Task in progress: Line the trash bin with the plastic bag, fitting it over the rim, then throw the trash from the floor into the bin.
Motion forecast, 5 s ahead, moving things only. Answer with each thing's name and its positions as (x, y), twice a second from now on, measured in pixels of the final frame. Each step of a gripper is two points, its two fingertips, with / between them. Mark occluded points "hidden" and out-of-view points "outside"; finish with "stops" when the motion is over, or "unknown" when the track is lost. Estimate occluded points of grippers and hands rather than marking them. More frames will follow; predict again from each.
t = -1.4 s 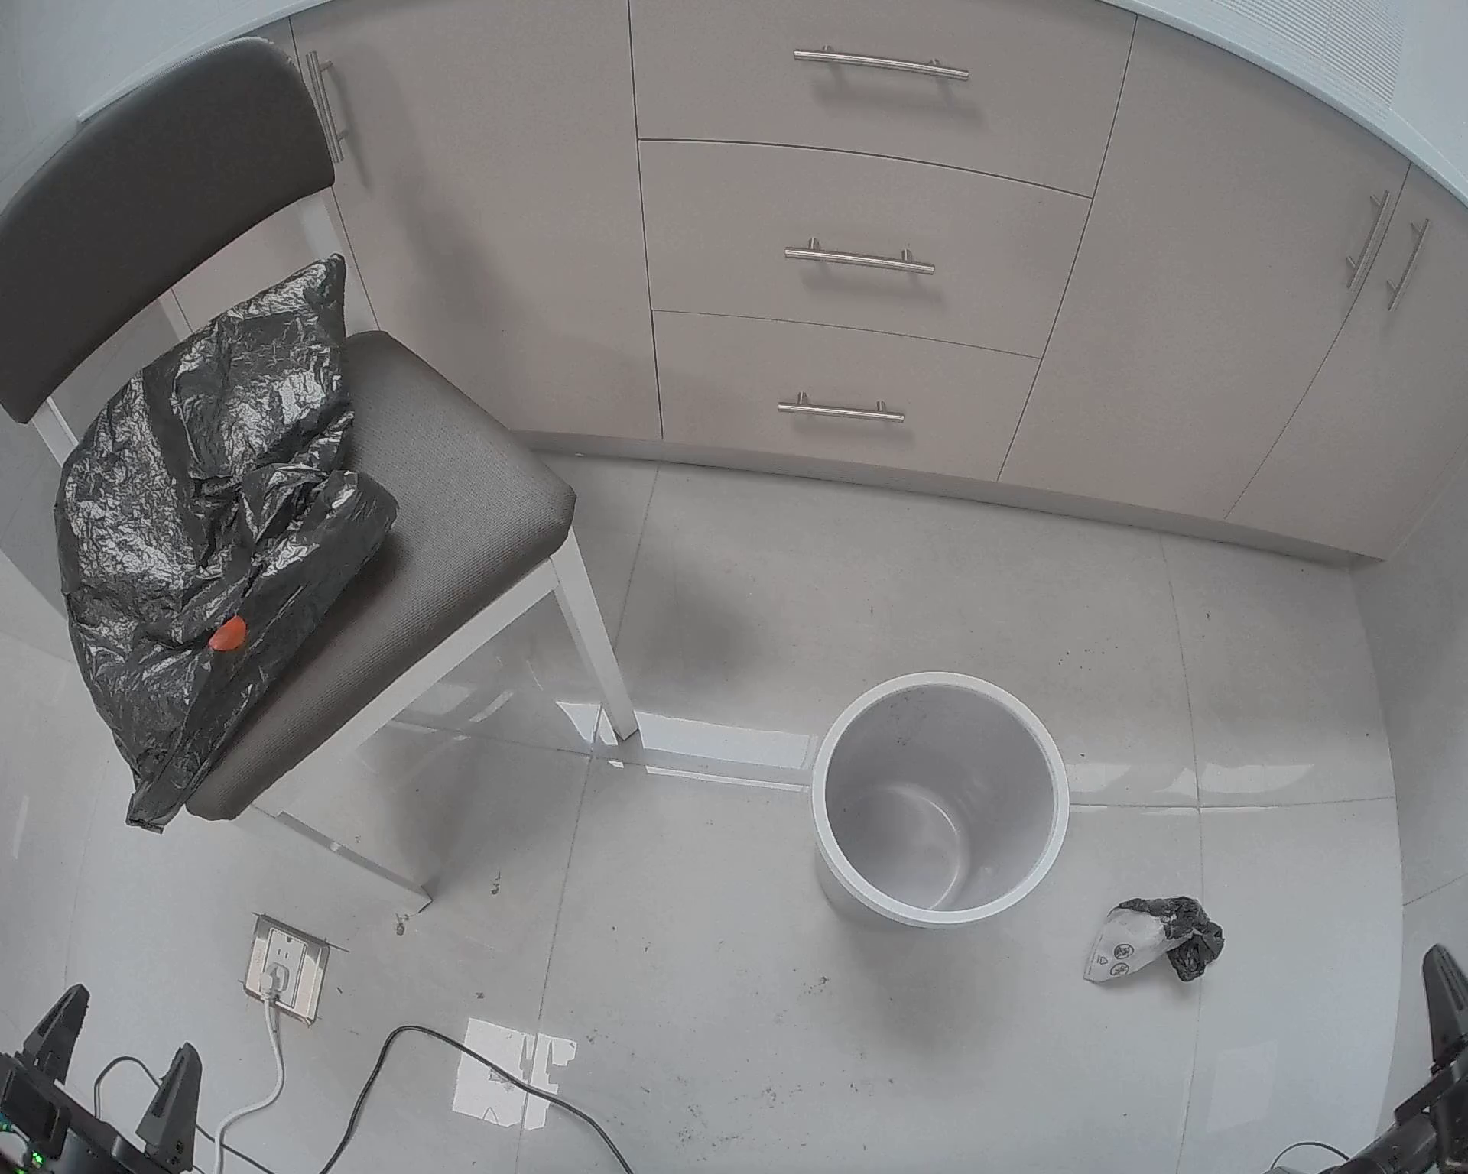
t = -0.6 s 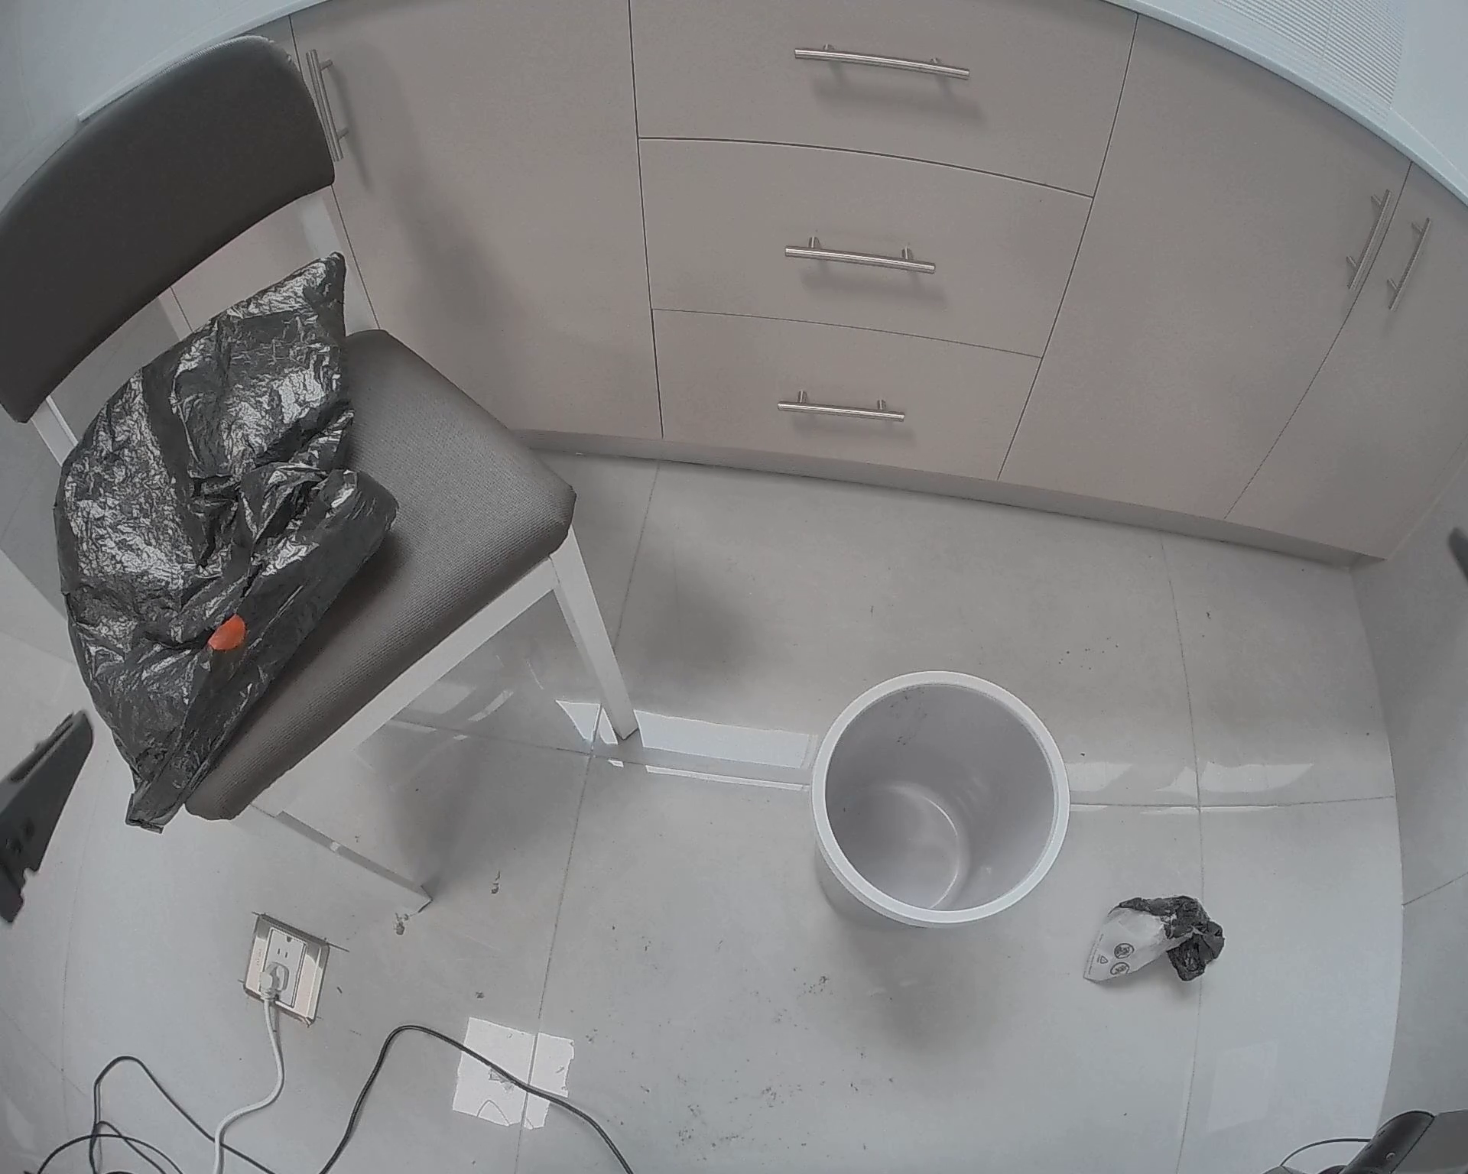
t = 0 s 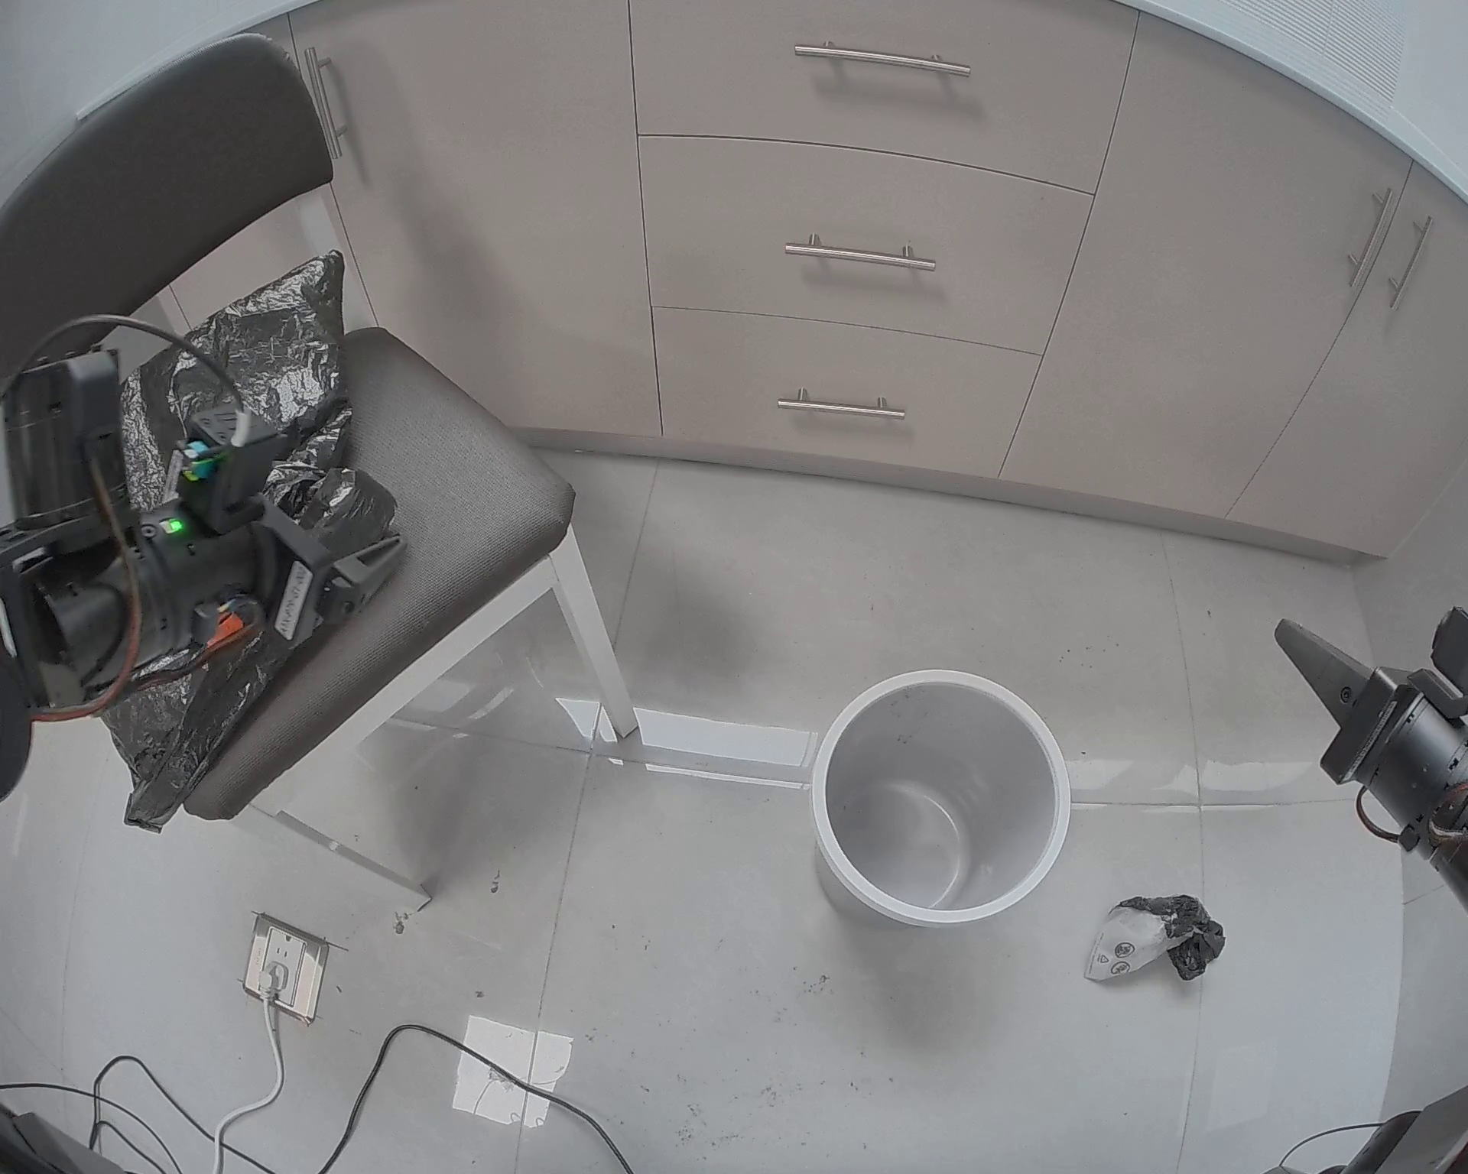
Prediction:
black plastic bag: (213, 523) (213, 523) (213, 523) (209, 522) (201, 518) (196, 512) (233, 502) (352, 514) (510, 507) (648, 526) (693, 546)
robot's left gripper: (287, 451)/(401, 544) (318, 463)/(412, 561) (298, 444)/(388, 539) (269, 451)/(354, 546) (267, 446)/(333, 516) (298, 471)/(302, 475) (296, 401)/(301, 399) (359, 392)/(363, 385) (656, 347)/(662, 337) (849, 426)/(858, 416) (924, 478)/(933, 469)
robot's right gripper: (1286, 620)/(1289, 621) (1263, 642)/(1266, 643) (1260, 643)/(1263, 644) (1259, 643)/(1262, 644) (1260, 641)/(1262, 642) (1260, 642)/(1262, 643) (1258, 644)/(1261, 645) (1269, 651)/(1272, 651) (1257, 694)/(1301, 682) (1062, 850)/(1149, 776) (849, 806)/(975, 751)

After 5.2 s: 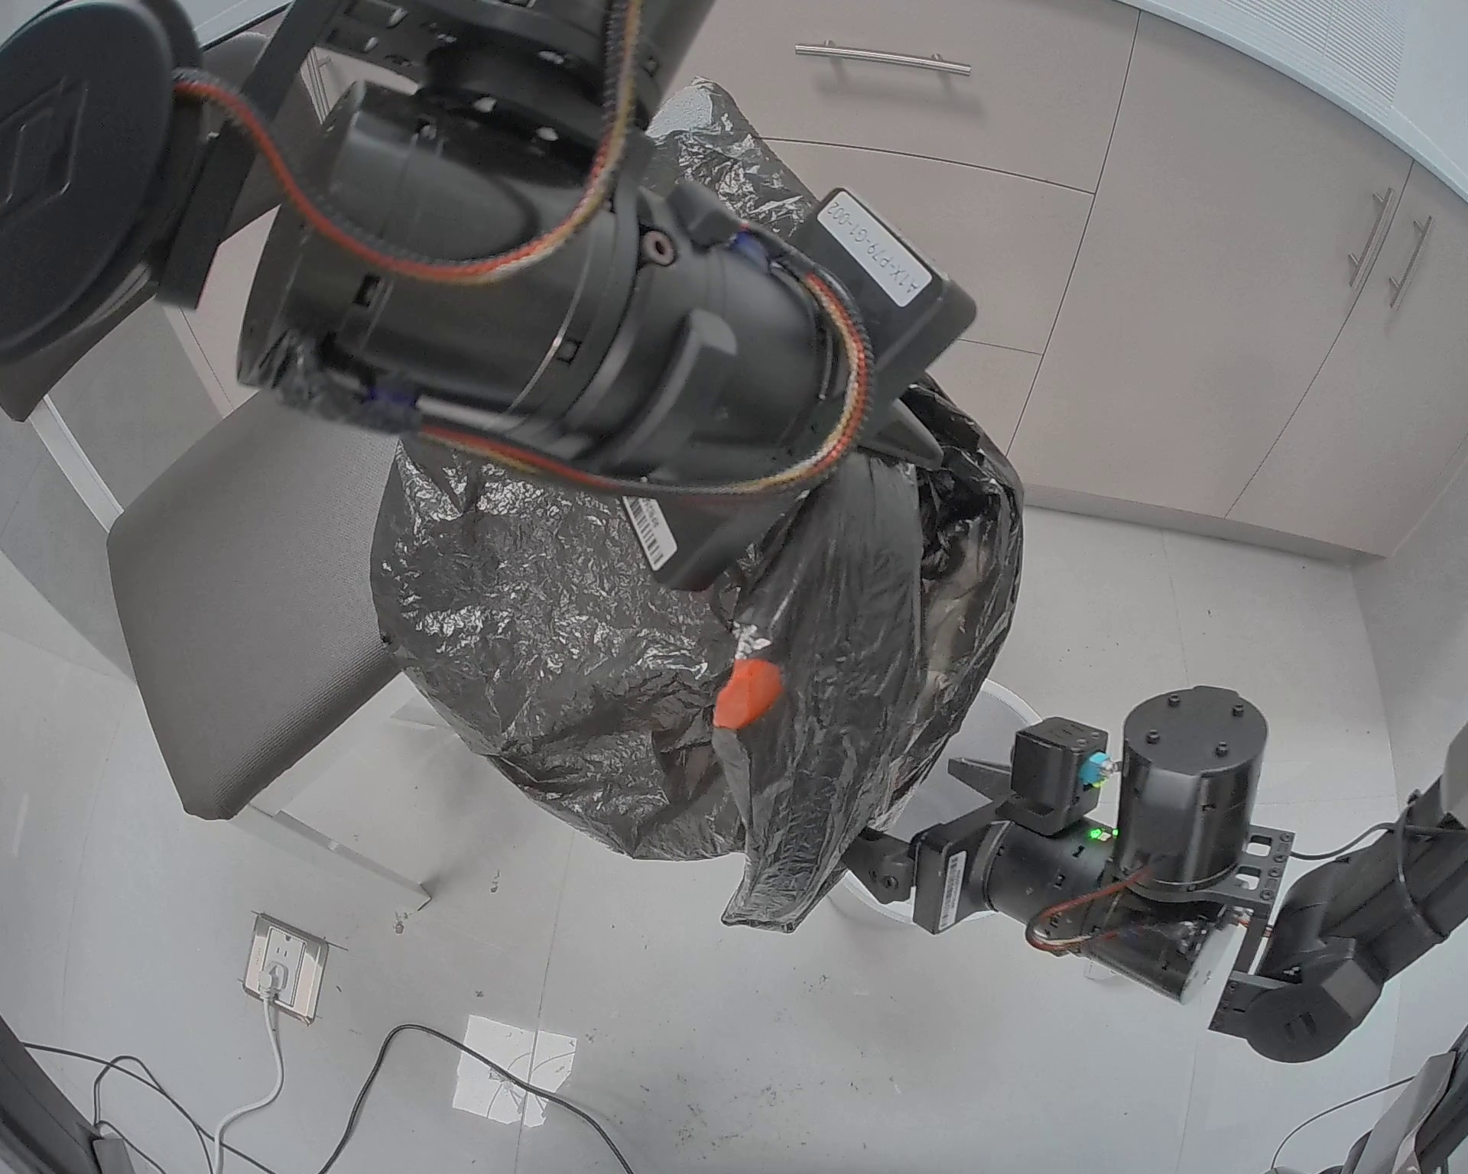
black plastic bag: (702, 546) (726, 557) (750, 569) (883, 647) (1018, 673) (1035, 702) (1032, 732) (1036, 744) (1020, 735) (976, 735) (941, 750)
robot's left gripper: (924, 471)/(933, 462) (912, 452)/(922, 443) (918, 454)/(928, 444) (946, 466)/(957, 460) (1090, 537)/(1100, 532) (1079, 583)/(1089, 578) (1094, 668)/(1103, 665) (1094, 724)/(1103, 721) (1089, 740)/(1098, 737) (1023, 774)/(1031, 772) (977, 807)/(984, 806)
robot's right gripper: (825, 808)/(952, 760) (798, 763)/(913, 735) (921, 729)/(927, 728) (1116, 743)/(1121, 742) (1205, 746)/(1210, 746) (1208, 784)/(1213, 784) (1219, 797)/(1224, 797) (1226, 794)/(1231, 794) (1219, 758)/(1224, 759) (1148, 800)/(1153, 801) (1103, 818)/(1108, 818)

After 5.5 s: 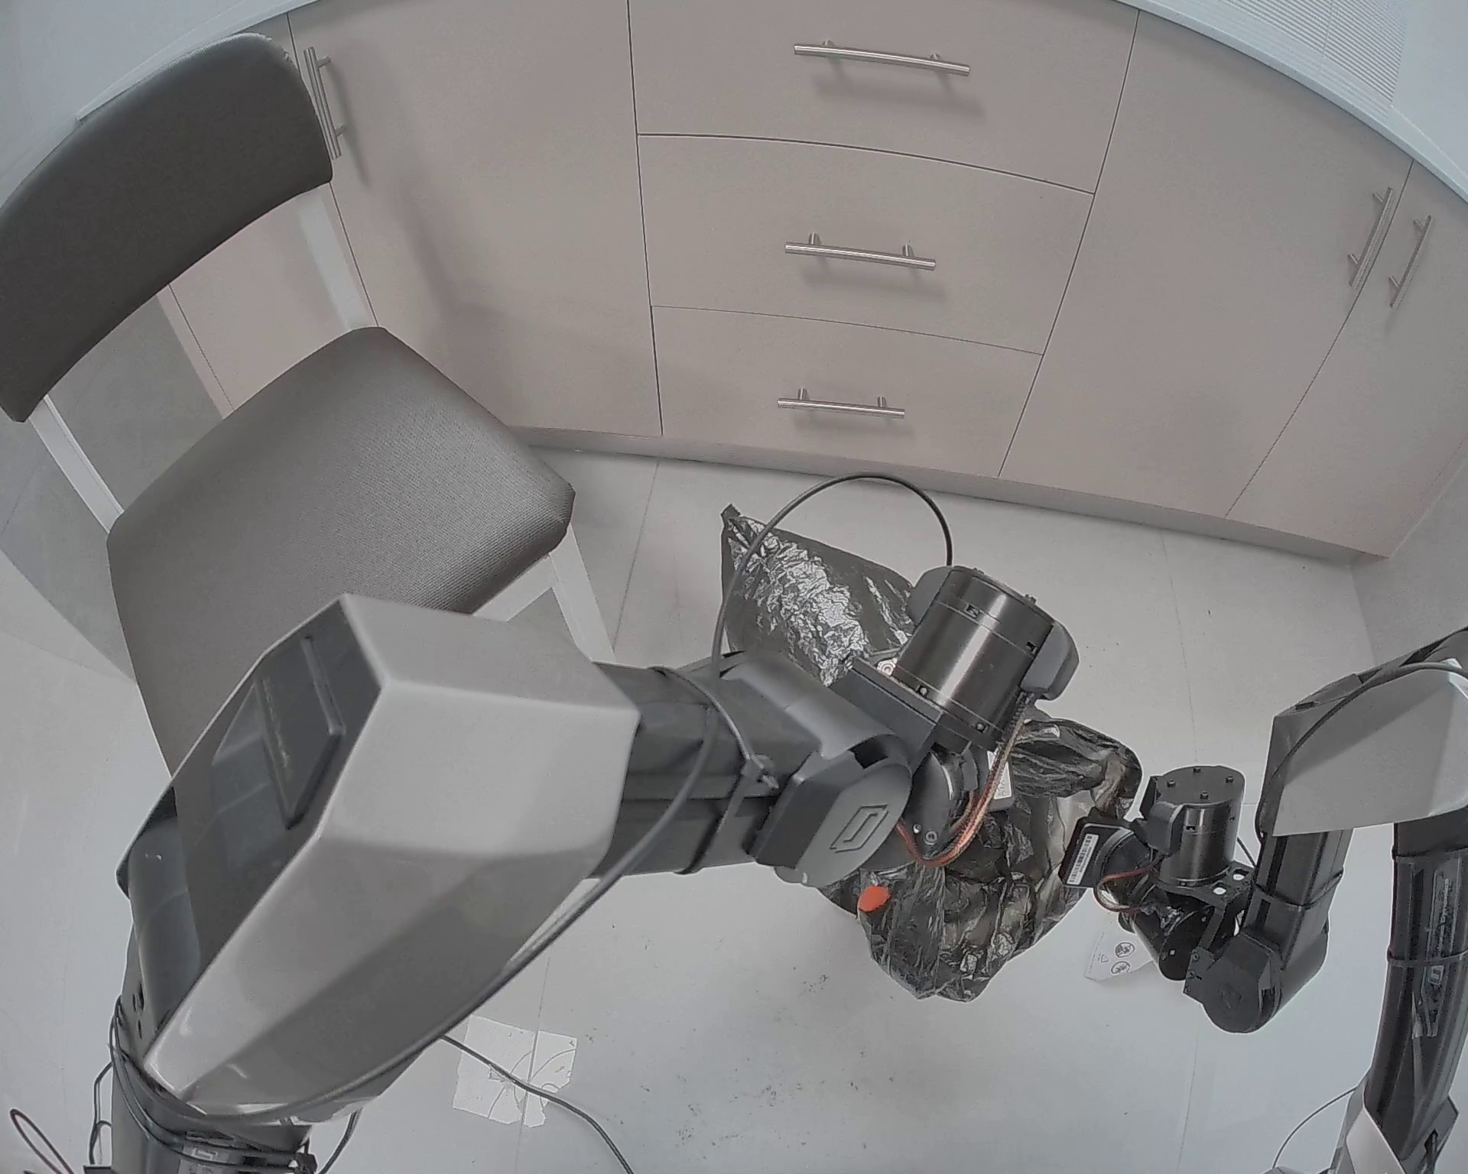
black plastic bag: (920, 766) (913, 770) (913, 766) (914, 765) (915, 762) (912, 756) (911, 761) (918, 800) (930, 821) (938, 832) (945, 840)
robot's left gripper: (926, 774)/(933, 773) (917, 769)/(924, 767) (934, 777)/(941, 776) (935, 774)/(942, 773) (946, 781)/(953, 780) (965, 793)/(972, 792) (987, 811)/(994, 810) (1000, 820)/(1007, 820) stops
robot's right gripper: (1097, 808)/(1102, 808) (1109, 801)/(1114, 801) (1071, 809)/(1147, 817) (1111, 794)/(1196, 792) (1127, 661)/(1212, 675) (1053, 497)/(1143, 522) (929, 651)/(1028, 661) (860, 861)/(960, 855) (890, 836)/(982, 830) (912, 839)/(999, 834) (917, 846)/(1003, 839)

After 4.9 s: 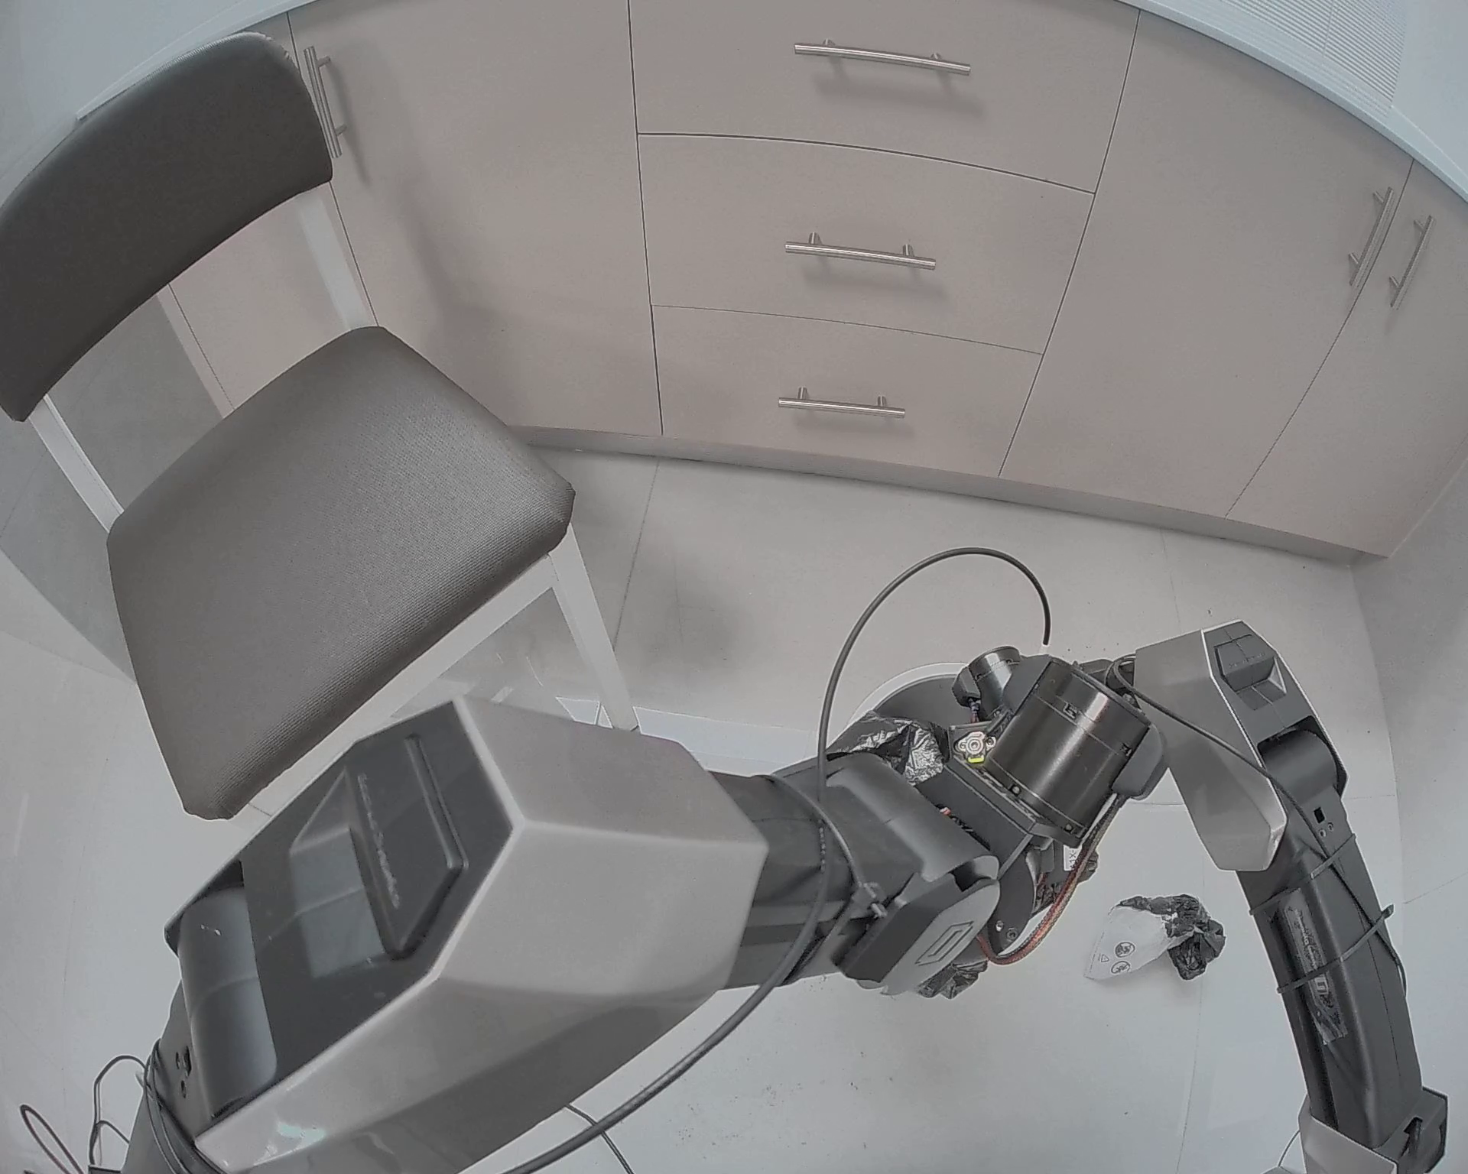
black plastic bag: (945, 842) (945, 831) (945, 824) (944, 821) (943, 818) (942, 815) (939, 813) (939, 815) (940, 820) (941, 826) (944, 834)
robot's right gripper: (916, 848)/(1002, 841) (926, 808)/(1017, 802) (953, 758)/(1051, 758) (933, 726)/(1029, 733) (931, 732)/(1023, 738) (934, 762)/(1022, 771) (948, 712)/(1042, 725) (954, 621)/(1048, 661) (924, 687)/(1022, 728) (944, 749)/(1037, 781) (939, 756)/(1025, 788)

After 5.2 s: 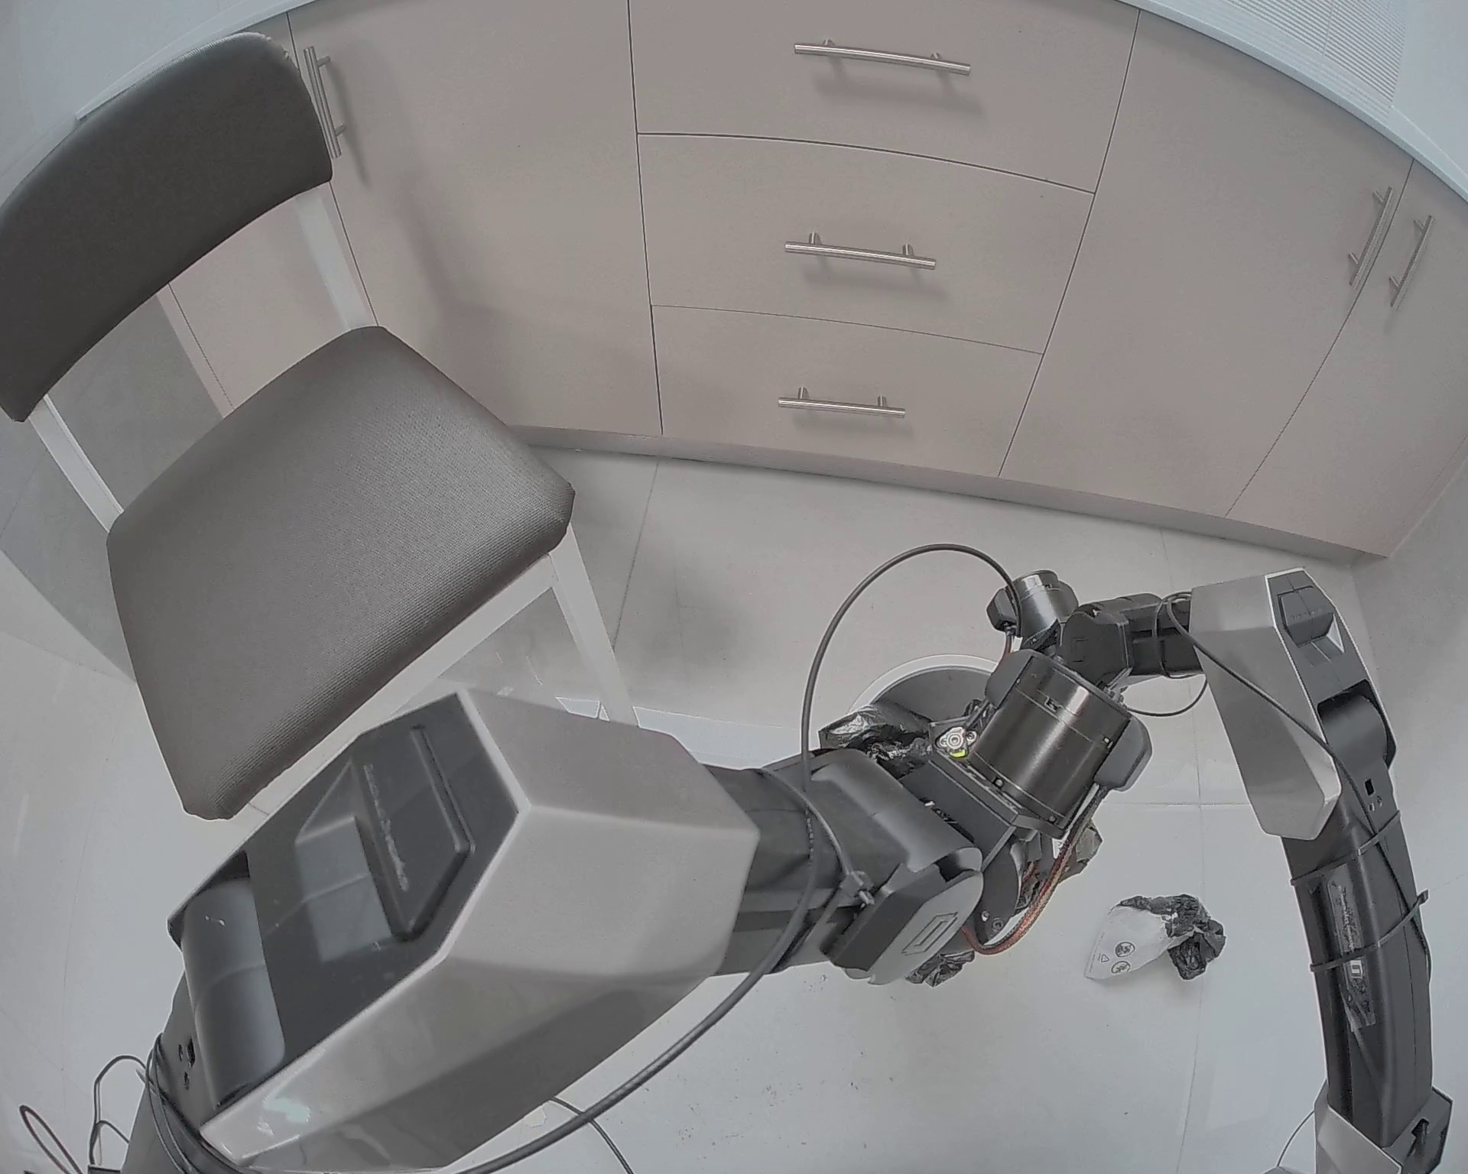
black plastic bag: (945, 837) (943, 837) (940, 835) (940, 835) (950, 832) (968, 830) (978, 832) (969, 833) (952, 836) (946, 852) (941, 861)
white trash bin: (947, 789) (947, 789) (947, 789) (947, 789) (947, 789) (962, 791) (980, 796) (970, 800) (952, 806) (948, 820) (946, 831)
robot's right gripper: (938, 758)/(1023, 790) (967, 704)/(1061, 735) (995, 692)/(1085, 716) (993, 775)/(1080, 788) (991, 838)/(1082, 841) (988, 883)/(1080, 882) (985, 907)/(1077, 903) (977, 909)/(1071, 906) (963, 912)/(1060, 917) (967, 929)/(1068, 941) (964, 946)/(1067, 963)

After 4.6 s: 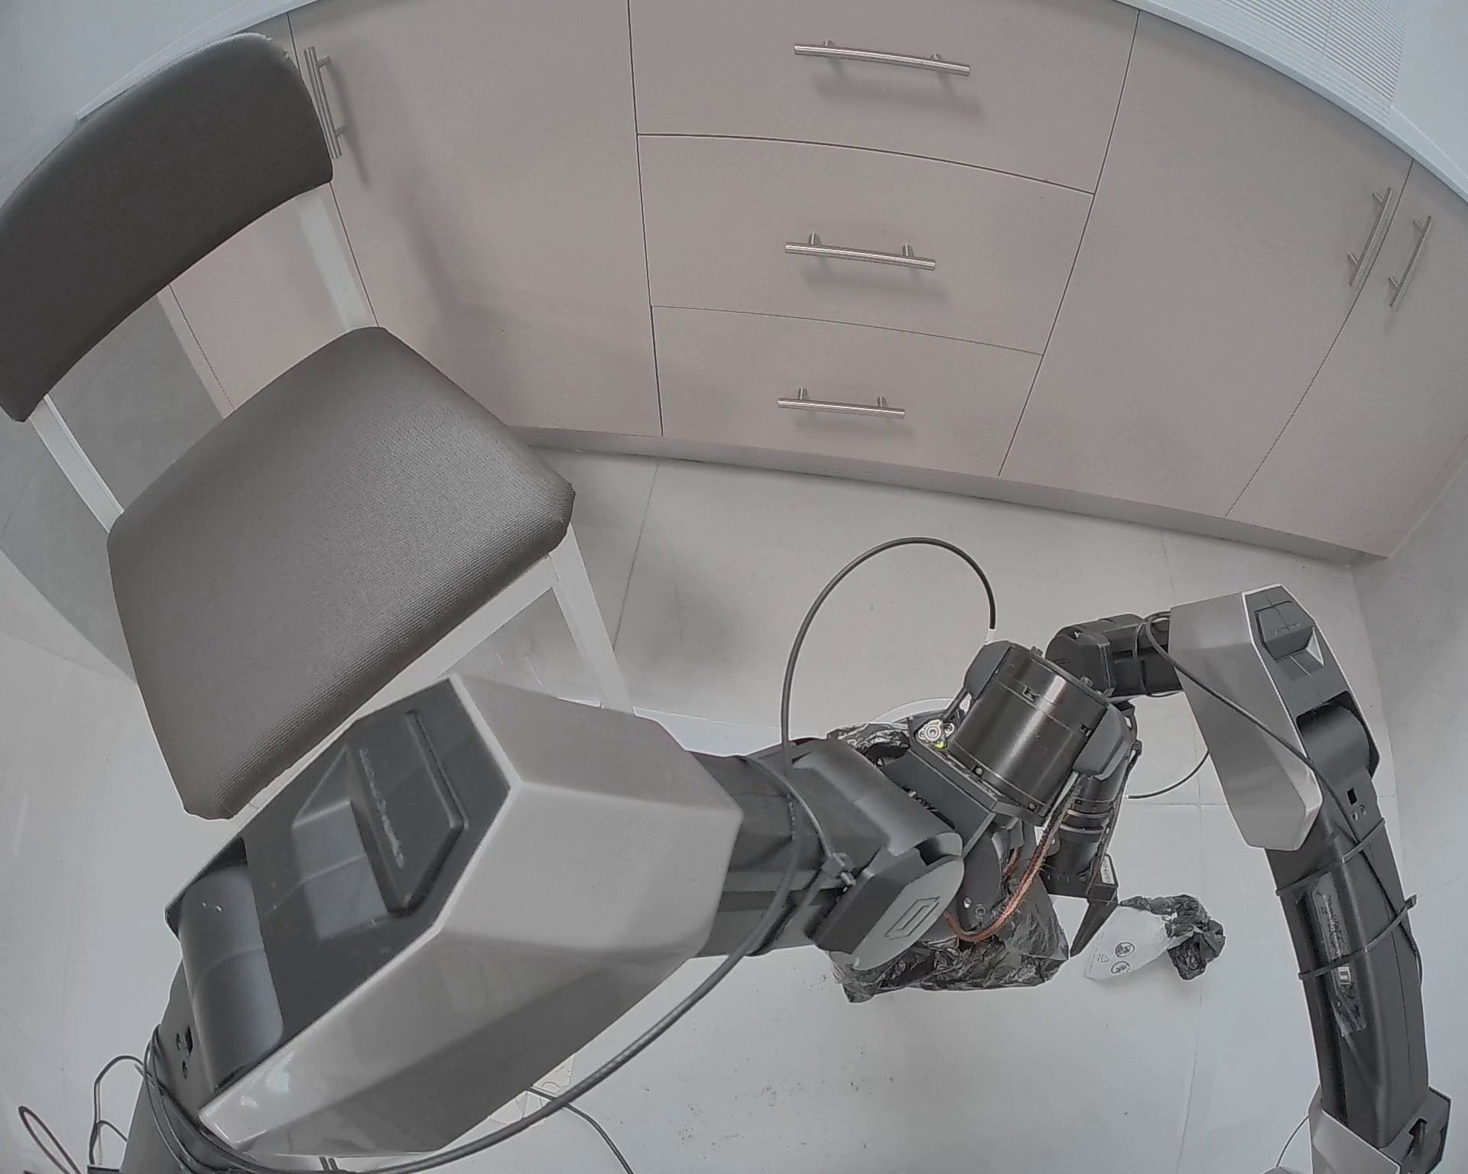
black plastic bag: (945, 855) (940, 862) (940, 855) (946, 846) (950, 837) (949, 830) (943, 827) (940, 825) stops
robot's left gripper: (970, 814)/(976, 812) (969, 814)/(976, 813) (964, 813)/(971, 811) (969, 780)/(976, 779) (966, 730)/(974, 728) (958, 717)/(965, 715) (943, 710)/(950, 707) stops
robot's right gripper: (968, 935)/(1070, 948) (959, 947)/(1062, 966) (981, 913)/(1082, 937) (1109, 877)/(1227, 862) (1074, 695)/(1188, 688) (997, 543)/(1097, 548) (1013, 638)/(1107, 632) (999, 662)/(1090, 671) (1025, 680)/(1030, 680) (1015, 718)/(1019, 719) (1007, 775)/(1010, 776)

